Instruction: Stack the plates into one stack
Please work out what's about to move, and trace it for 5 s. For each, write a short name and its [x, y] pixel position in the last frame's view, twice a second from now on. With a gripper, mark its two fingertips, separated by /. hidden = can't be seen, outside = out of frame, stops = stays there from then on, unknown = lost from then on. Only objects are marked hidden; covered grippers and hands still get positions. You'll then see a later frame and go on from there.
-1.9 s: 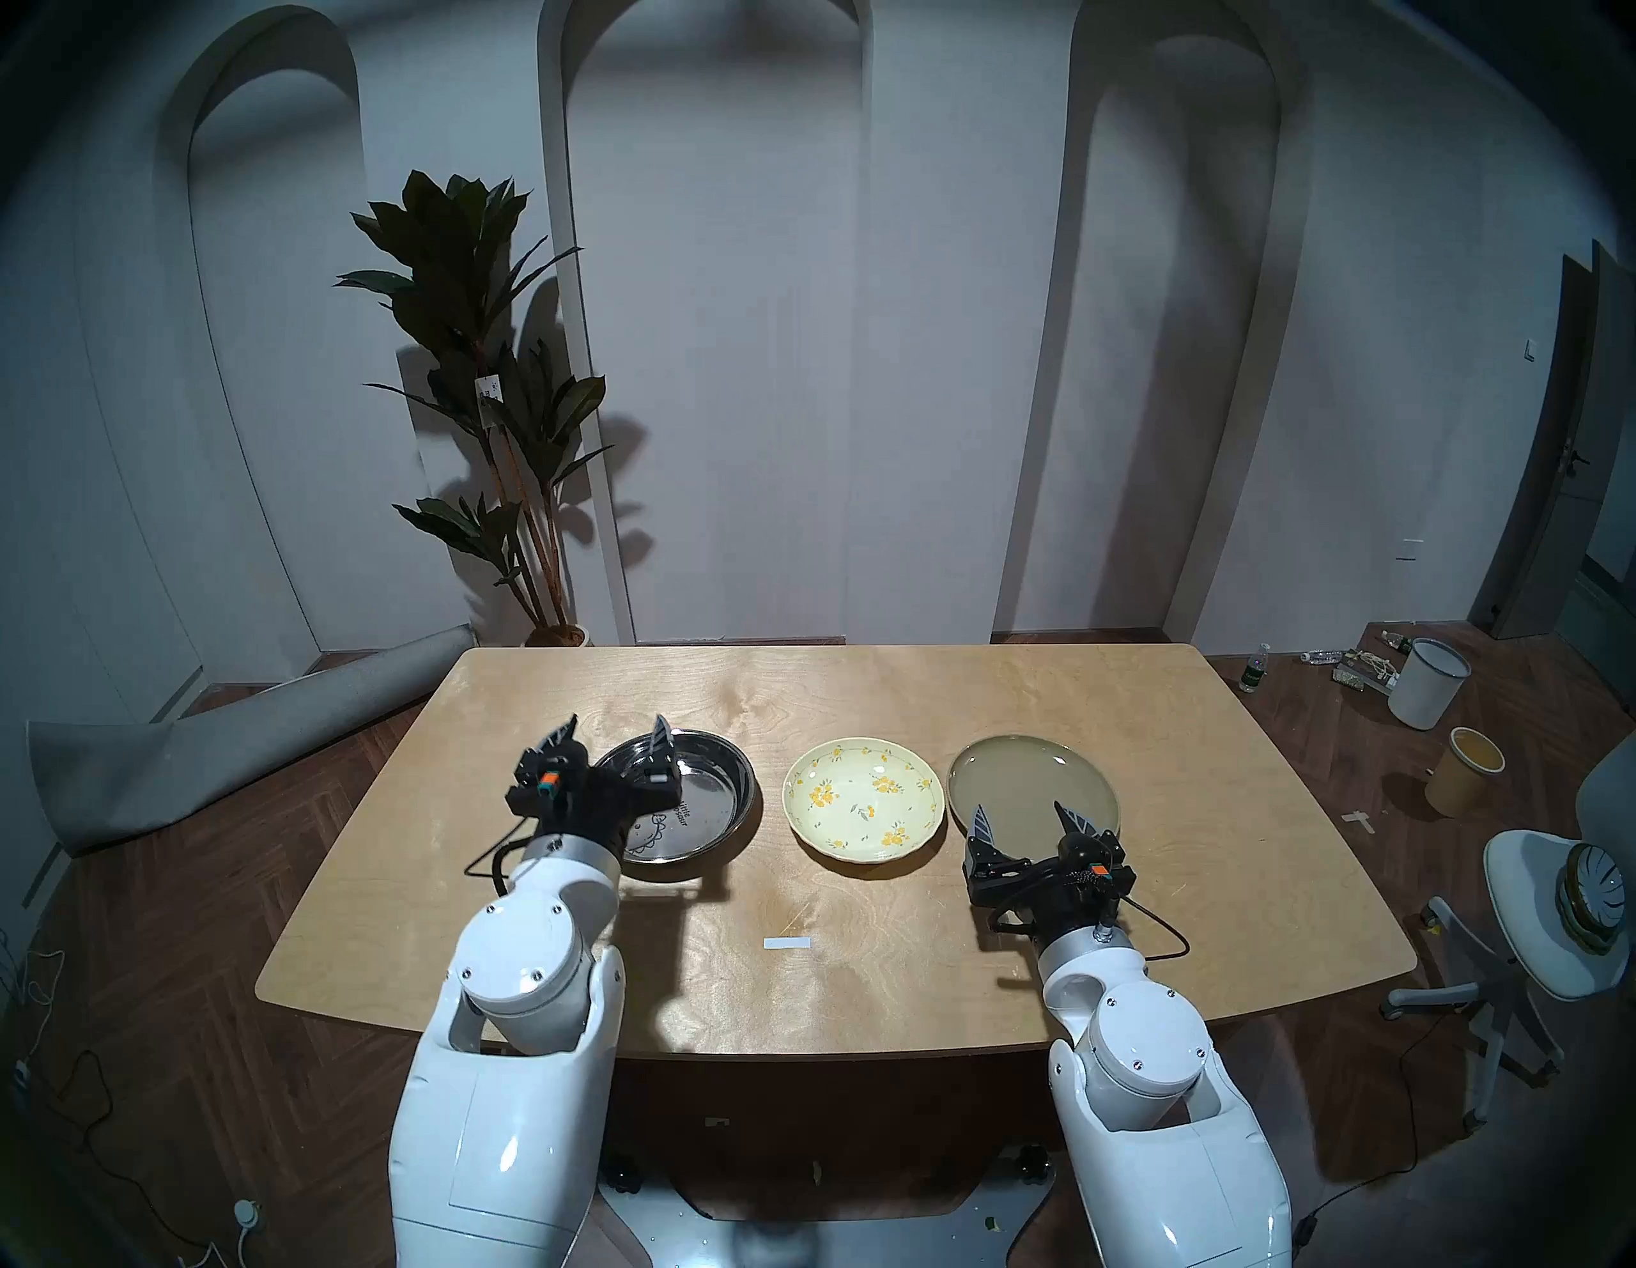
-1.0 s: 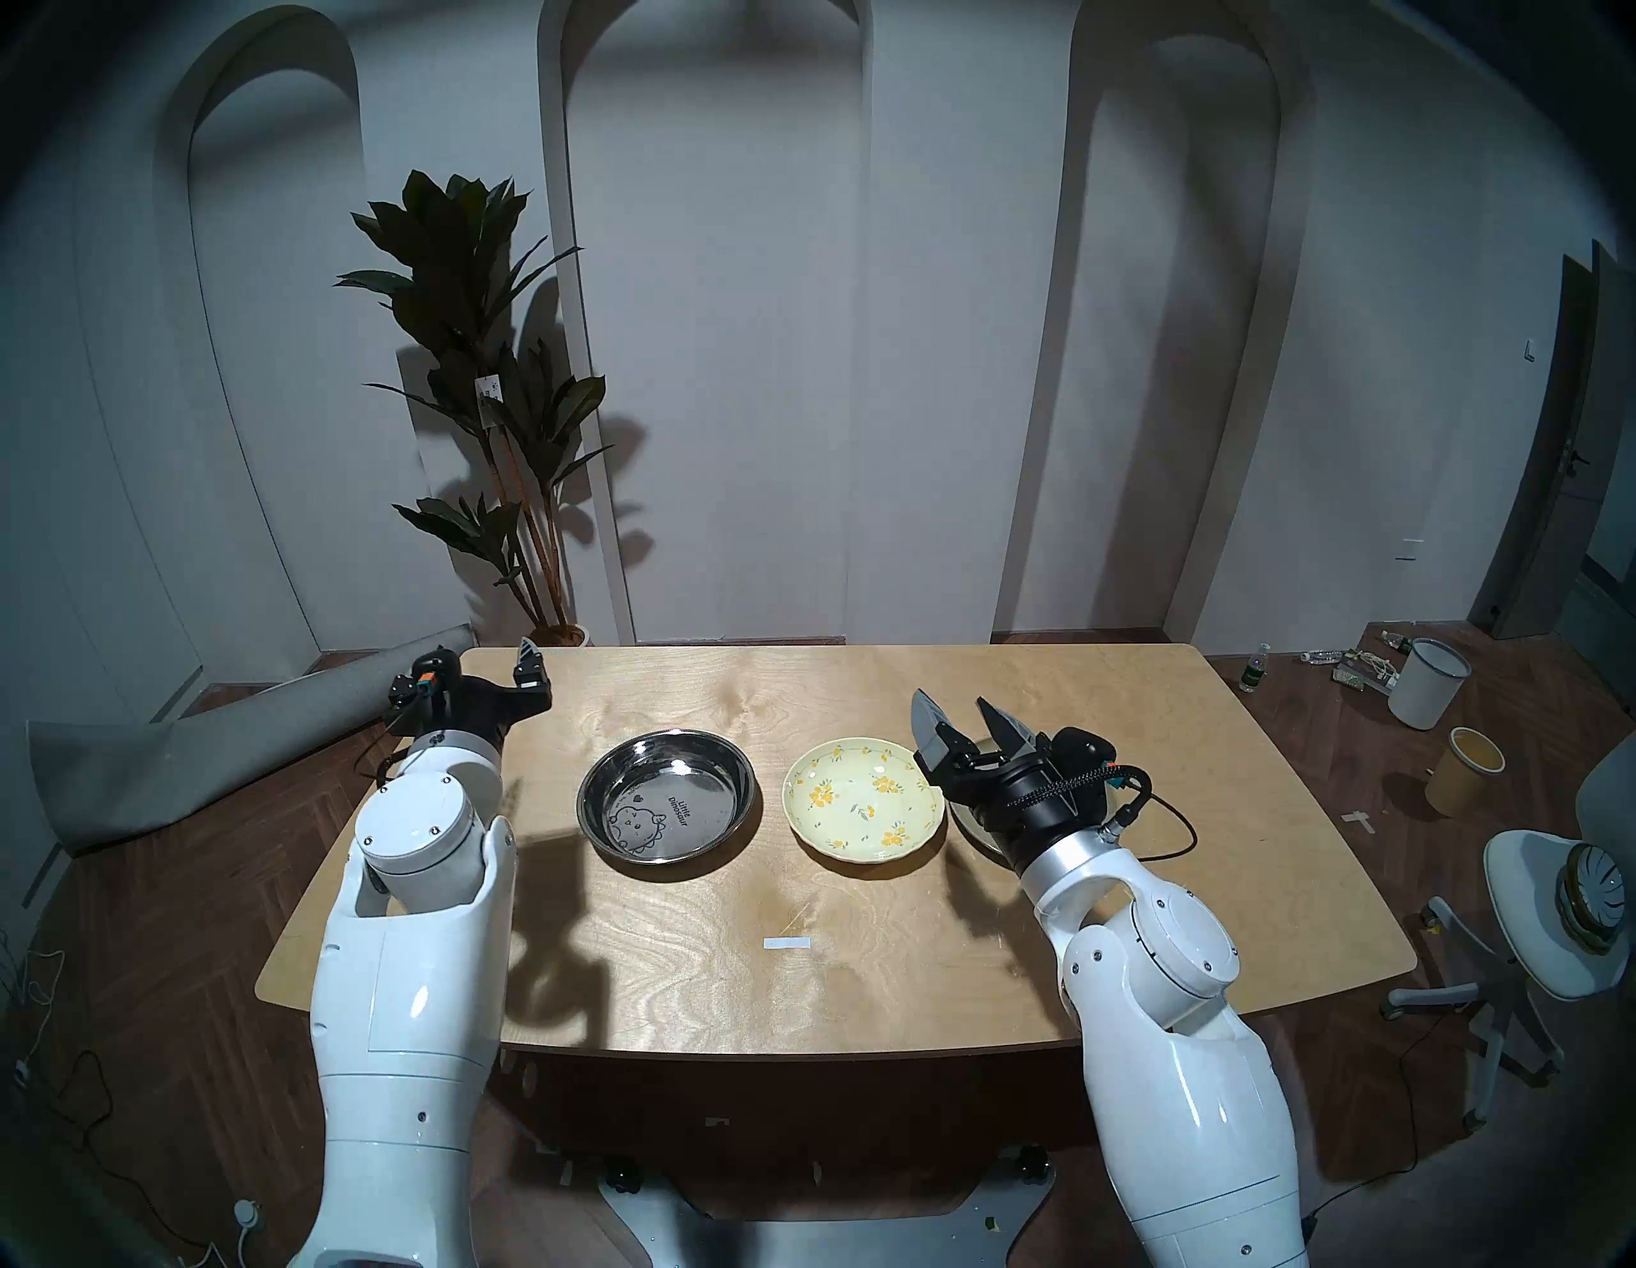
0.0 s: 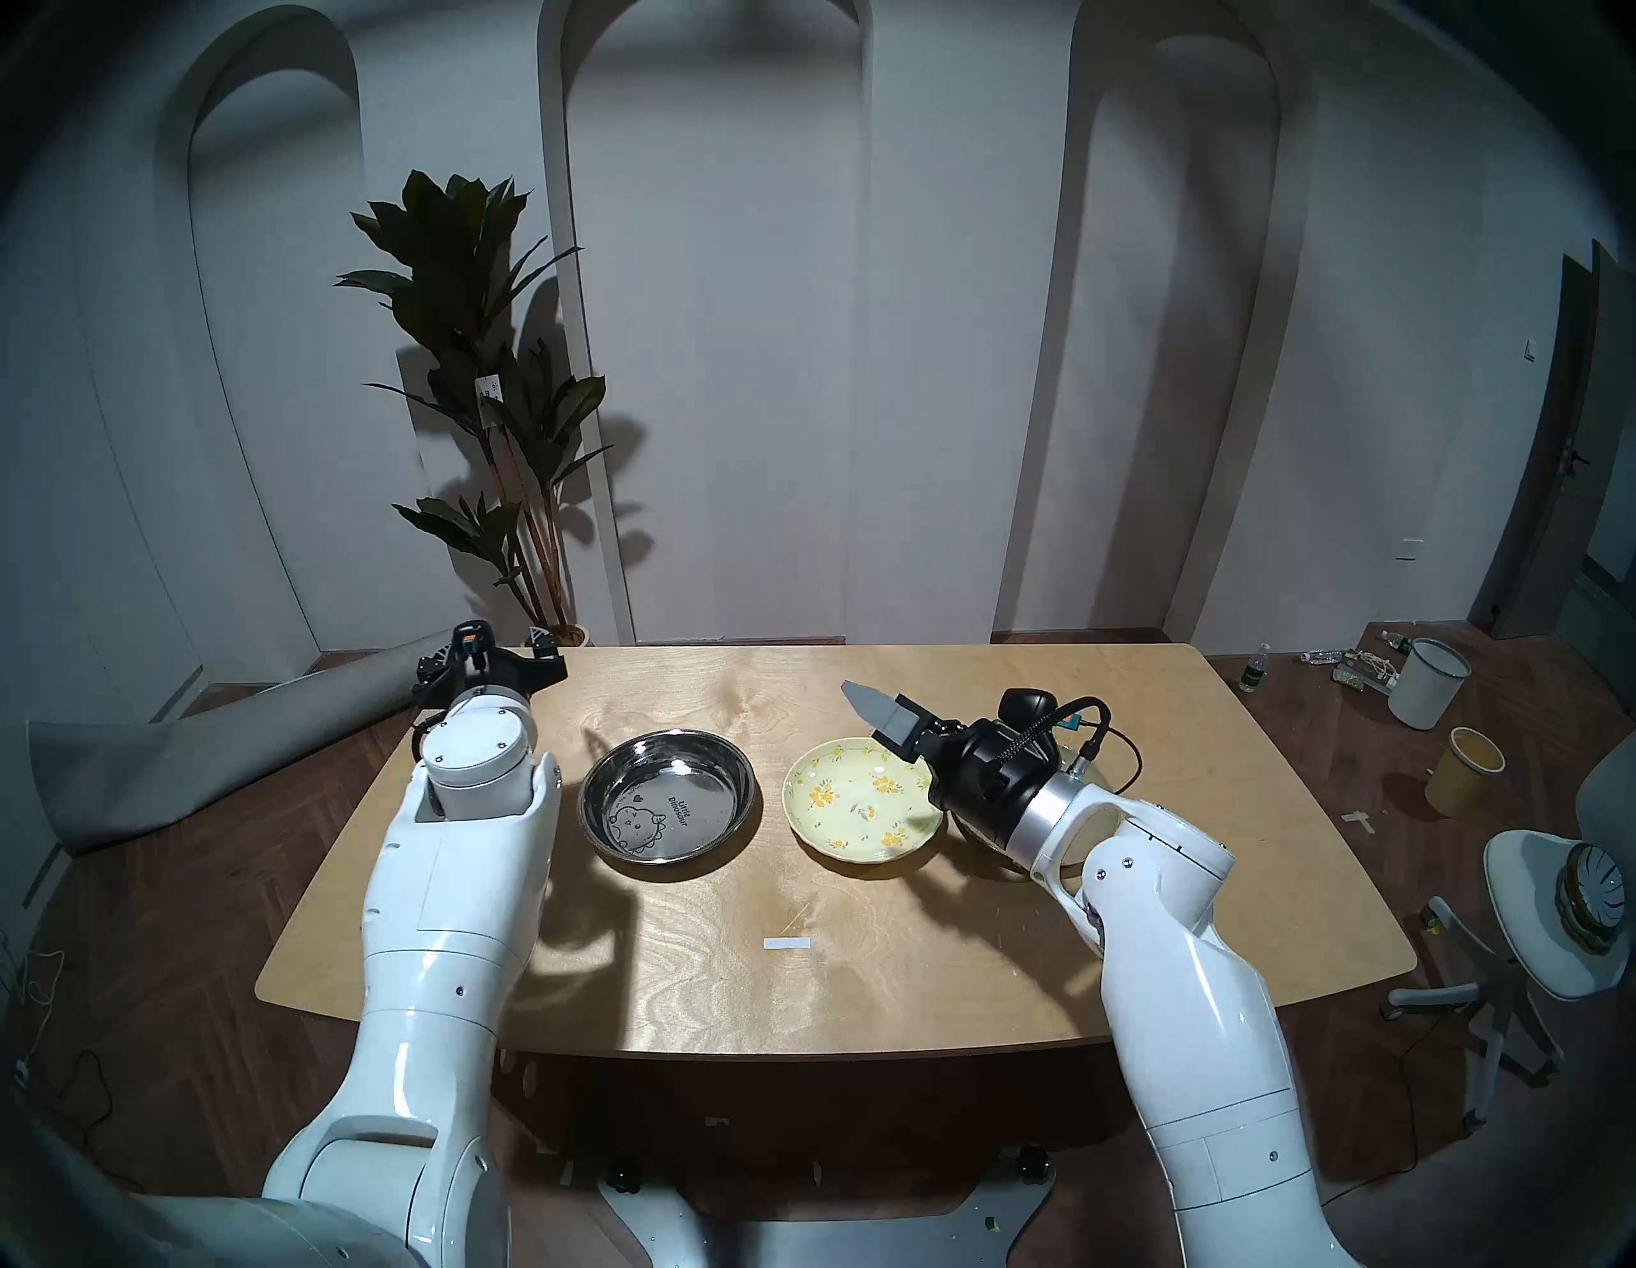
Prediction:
robot's left gripper: [442, 644]/[514, 631] [382, 611]/[455, 596] [318, 572]/[390, 560] [335, 567]/[403, 559] [342, 554]/[408, 549] [354, 555]/[416, 553] [362, 552]/[422, 552] [365, 548]/[425, 550] [365, 536]/[424, 540] stops
robot's right gripper: [872, 708]/[837, 691] [809, 715]/[782, 688] [751, 742]/[728, 710] [702, 776]/[672, 738] [733, 759]/[701, 712] [733, 792]/[695, 739] [727, 799]/[698, 731] [740, 836]/[723, 759] [741, 856]/[729, 781] [727, 859]/[715, 786] [712, 853]/[700, 782]

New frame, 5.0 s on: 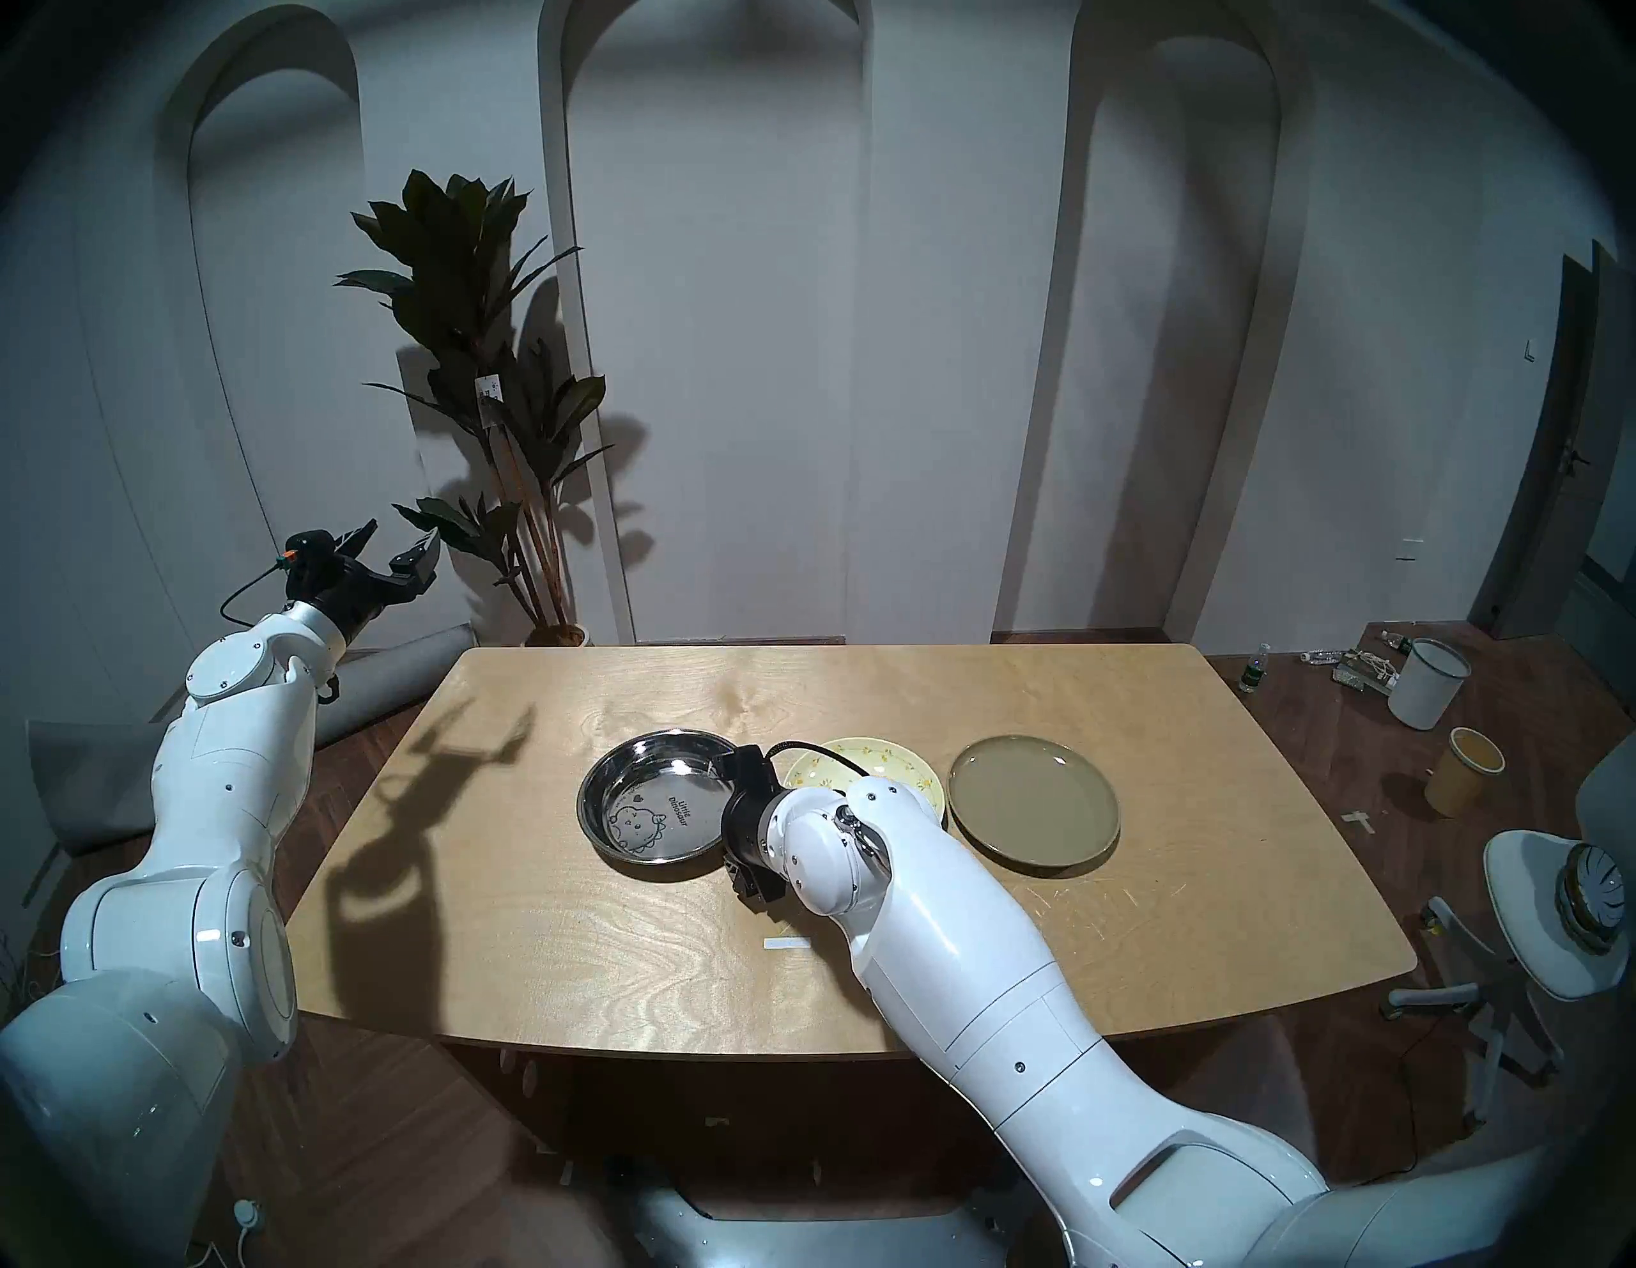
steel dish: [667, 795] [662, 783] [669, 750] [660, 721] [687, 672] [721, 686] [791, 702] [896, 728] [1019, 722] [1105, 764] [1112, 799]
robot's right gripper: [712, 853]/[700, 782] [700, 852]/[688, 783] [682, 827]/[681, 823] [681, 796]/[680, 794] [713, 738]/[712, 736] [754, 758]/[753, 755] [804, 759]/[803, 757] [912, 806]/[912, 804] [1028, 791]/[1027, 788] [1109, 839]/[1109, 836] [1115, 882]/[1115, 879]

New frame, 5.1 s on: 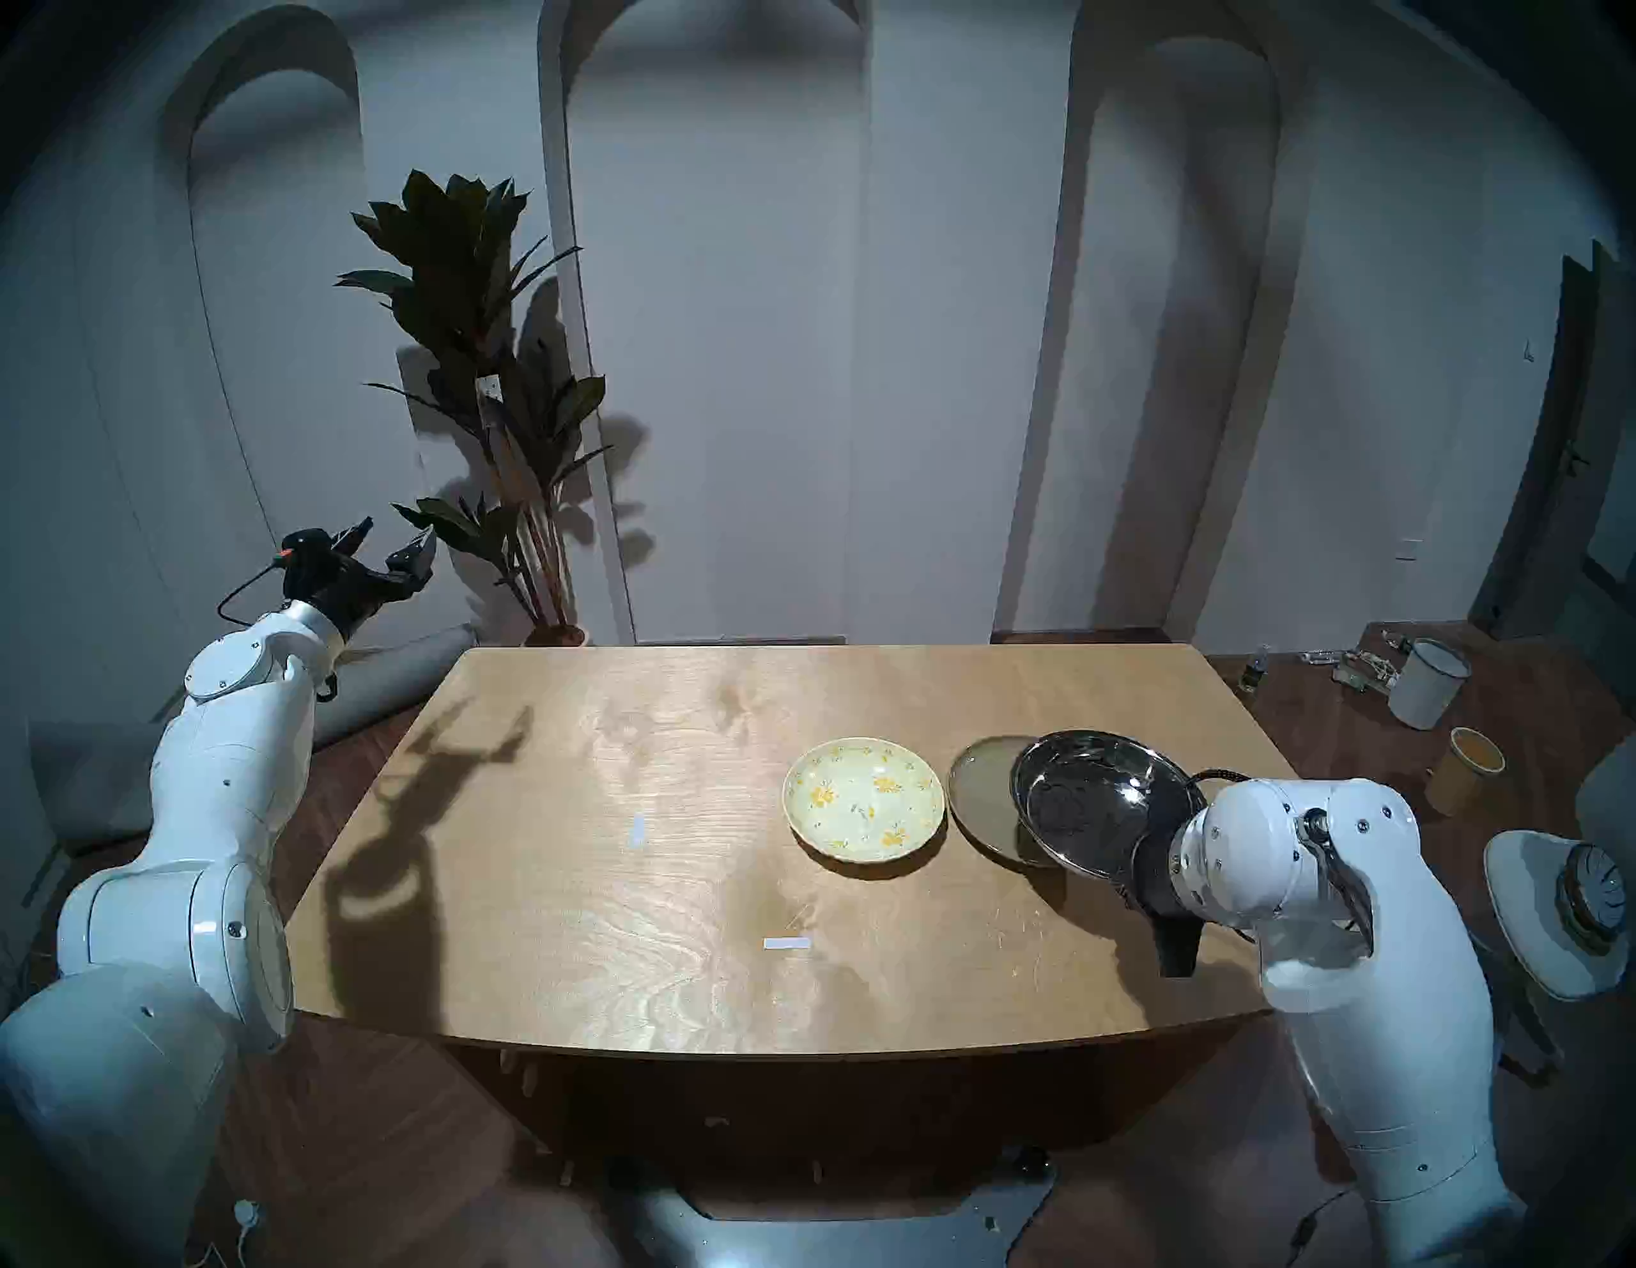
steel dish: [1109, 805] [1094, 808] [1099, 806] [1088, 798] [1065, 787] [1028, 767] [1035, 774] [1042, 781] [1037, 795] stops
robot's right gripper: [1110, 880]/[1110, 878] [1101, 879]/[1101, 876] [1105, 868]/[1105, 865] [1094, 862]/[1094, 859] [1071, 852]/[1070, 849] [1034, 831]/[1034, 828] [1039, 837]/[1038, 834] [1049, 843]/[1049, 840] [1046, 848]/[1046, 845] [1051, 858]/[1050, 844] [1062, 865]/[1059, 824]

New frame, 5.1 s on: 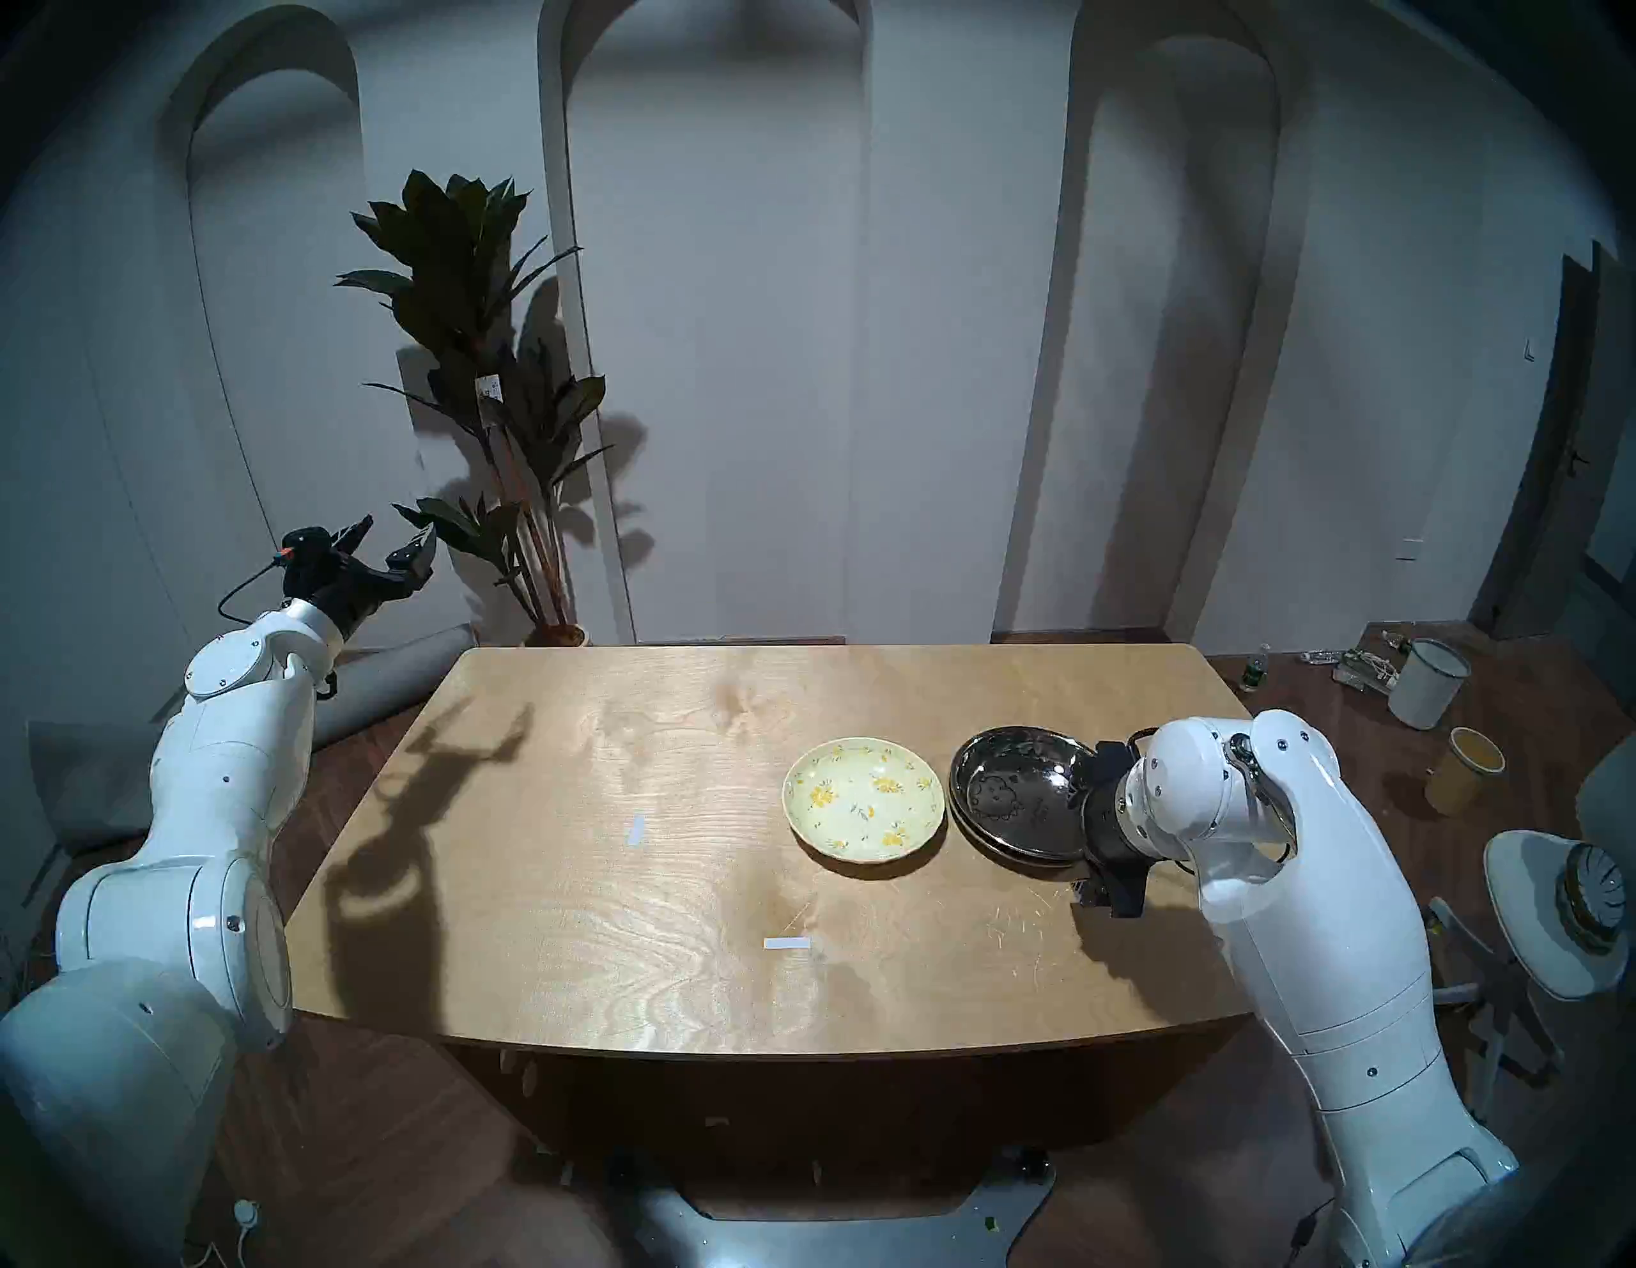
robot's left gripper: [359, 523]/[418, 527] [359, 523]/[418, 527] [371, 514]/[430, 519] [424, 508]/[481, 518] [460, 503]/[517, 520] [476, 530]/[534, 540] [507, 537]/[565, 547] [512, 536]/[572, 545] [508, 536]/[569, 547] [509, 556]/[566, 600] [546, 602]/[588, 668]
robot's right gripper: [1063, 878]/[1058, 802] [1043, 824]/[1026, 741] [1148, 777]/[1108, 699] [1280, 765]/[1226, 702] [1367, 679]/[1317, 619] [1335, 677]/[1290, 620] [1430, 642]/[1396, 583] [1422, 654]/[1393, 597] [1373, 677]/[1339, 624] [1377, 667]/[1338, 617] [1384, 635]/[1346, 586]

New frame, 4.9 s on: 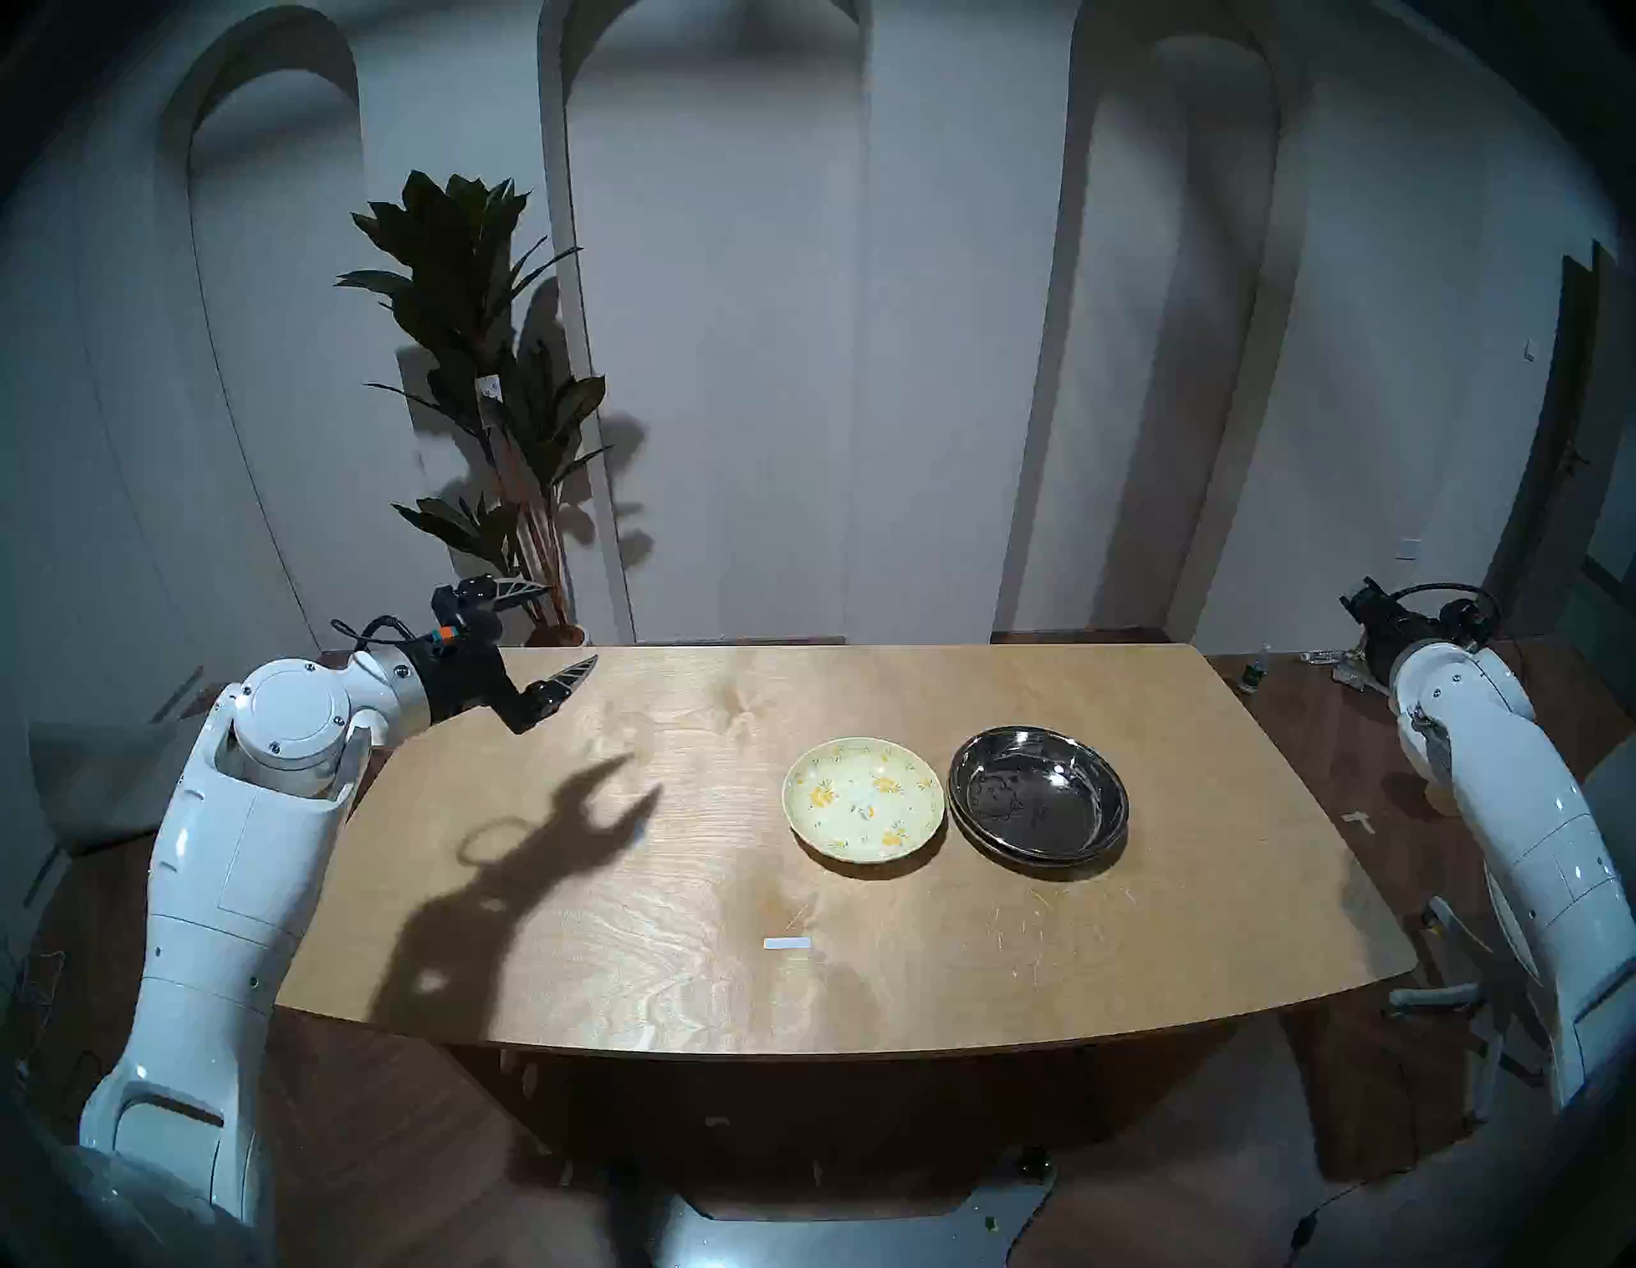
robot's left gripper: [543, 595]/[587, 658] [547, 630]/[585, 701] [579, 609]/[616, 685] [605, 595]/[639, 673] [630, 614]/[648, 694] [659, 651]/[663, 729] [694, 714]/[685, 789] [731, 760]/[713, 832] [745, 775]/[723, 845] [770, 796]/[739, 860] [820, 792]/[781, 851]
robot's right gripper: [1382, 634]/[1343, 585] [1378, 652]/[1340, 604] [1335, 655]/[1300, 606] [1328, 653]/[1297, 602] [1336, 636]/[1307, 585] [1338, 633]/[1311, 581] [1332, 631]/[1305, 579] [1324, 630]/[1299, 576] [1308, 632]/[1284, 578] [1300, 637]/[1278, 583] [1338, 674]/[1316, 619]

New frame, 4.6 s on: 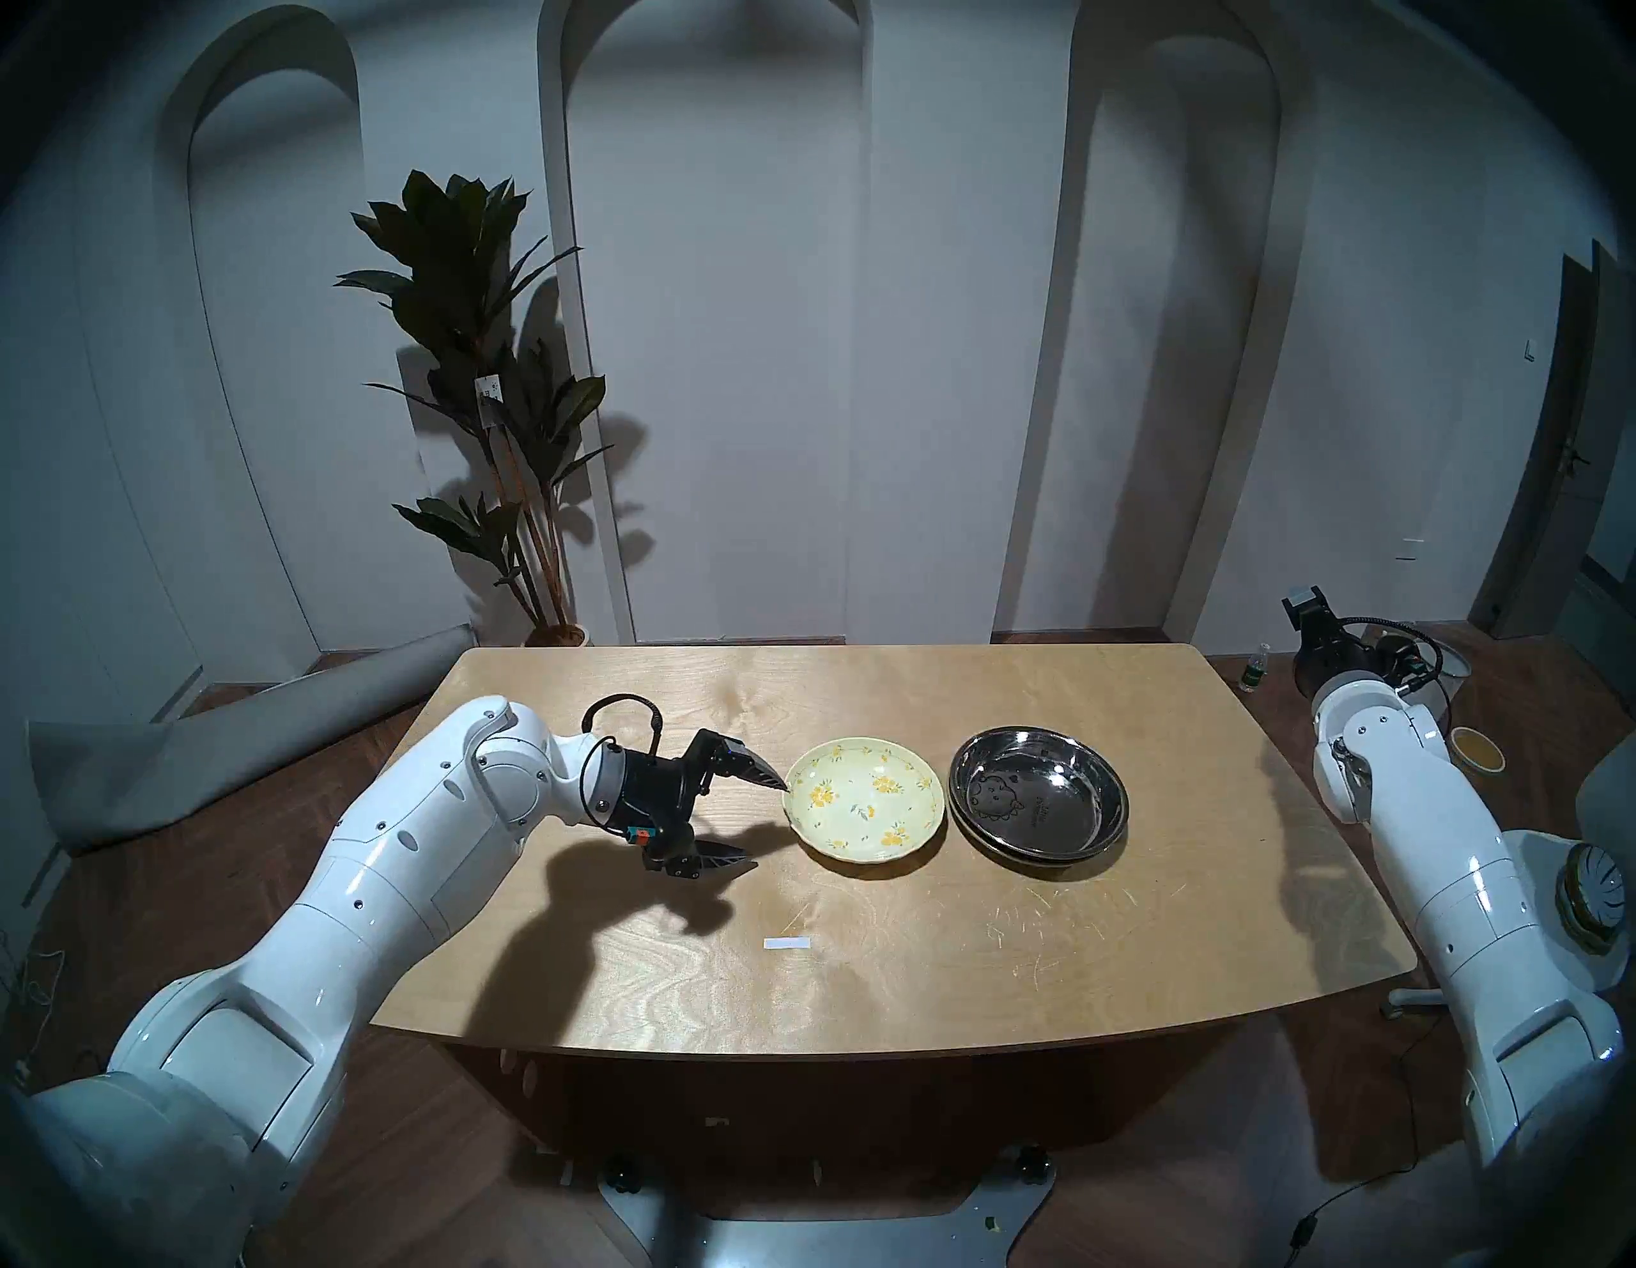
yellow floral plate: [864, 800] [864, 800] [864, 800] [864, 800] [864, 800] [883, 795] [895, 786] [900, 776] [906, 768] [912, 759] [946, 769]
robot's left gripper: [779, 794]/[747, 857] [825, 797]/[785, 854] [829, 812]/[780, 857] [837, 805]/[784, 844] [855, 806]/[801, 839] [862, 818]/[808, 847] [846, 817]/[843, 819] [835, 788]/[833, 789] [815, 757]/[814, 758] [818, 747]/[816, 748] [885, 783]/[884, 784]
robot's right gripper: [1304, 639]/[1282, 585] [1342, 682]/[1320, 627] [1344, 689]/[1321, 635] [1338, 674]/[1315, 621] [1336, 662]/[1313, 610] [1341, 655]/[1318, 603] [1344, 648]/[1320, 598] [1336, 647]/[1312, 597] [1328, 649]/[1303, 600] stops

